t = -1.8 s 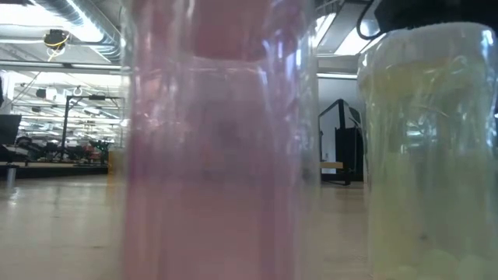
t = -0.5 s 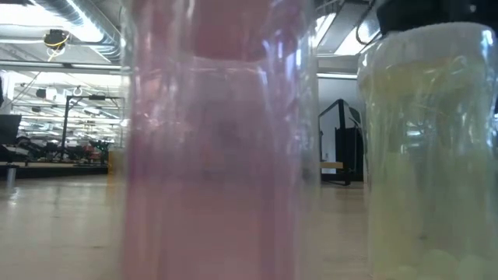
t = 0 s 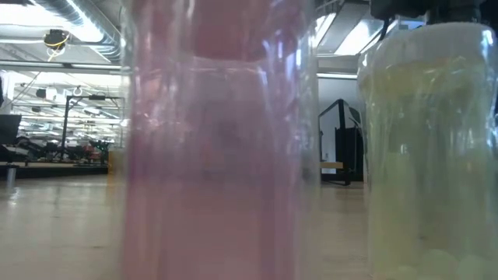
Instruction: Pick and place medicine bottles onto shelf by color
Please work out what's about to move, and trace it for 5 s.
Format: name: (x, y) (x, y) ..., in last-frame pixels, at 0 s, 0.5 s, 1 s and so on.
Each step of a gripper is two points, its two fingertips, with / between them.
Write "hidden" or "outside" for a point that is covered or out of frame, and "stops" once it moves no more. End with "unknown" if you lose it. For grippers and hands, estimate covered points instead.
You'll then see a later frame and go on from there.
black robot gripper: (432, 152)/(471, 152) (428, 152)/(467, 152) (424, 154)/(463, 154) (416, 156)/(451, 156) (416, 156)/(451, 156) (416, 156)/(451, 156) (416, 156)/(451, 156) (416, 156)/(450, 156) (416, 156)/(449, 156) stops

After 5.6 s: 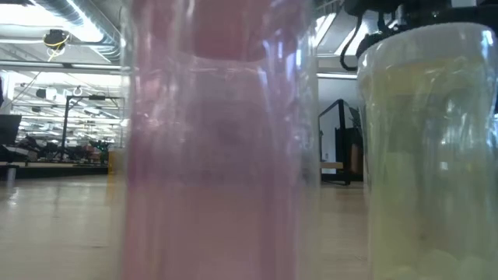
black robot gripper: (420, 156)/(444, 156) (430, 143)/(453, 143) (435, 134)/(458, 134) (436, 135)/(459, 135) (436, 139)/(459, 139) (436, 140)/(459, 140) (435, 140)/(458, 140) (426, 139)/(450, 139) (391, 134)/(414, 134) (309, 132)/(329, 132) (276, 138)/(297, 138)

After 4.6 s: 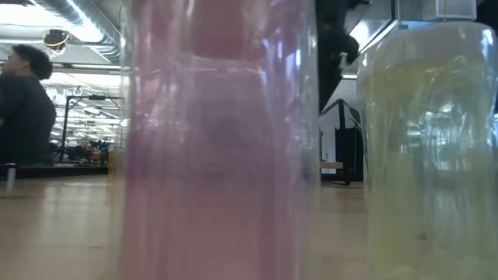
black robot gripper: (292, 132)/(311, 132) (272, 140)/(293, 140) (253, 147)/(275, 147) (241, 152)/(265, 152) (241, 154)/(265, 154) (236, 153)/(269, 153) (230, 144)/(268, 144) (214, 117)/(253, 117) (206, 109)/(245, 109) (198, 109)/(237, 109) (195, 117)/(233, 117)

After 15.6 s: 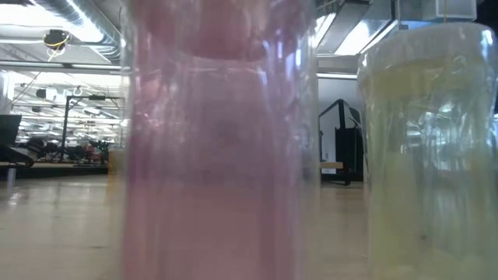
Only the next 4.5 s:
black robot gripper: outside outside outside outside outside outside (198, 66)/(226, 62) (206, 107)/(231, 101) (215, 100)/(237, 95) (224, 92)/(243, 90)

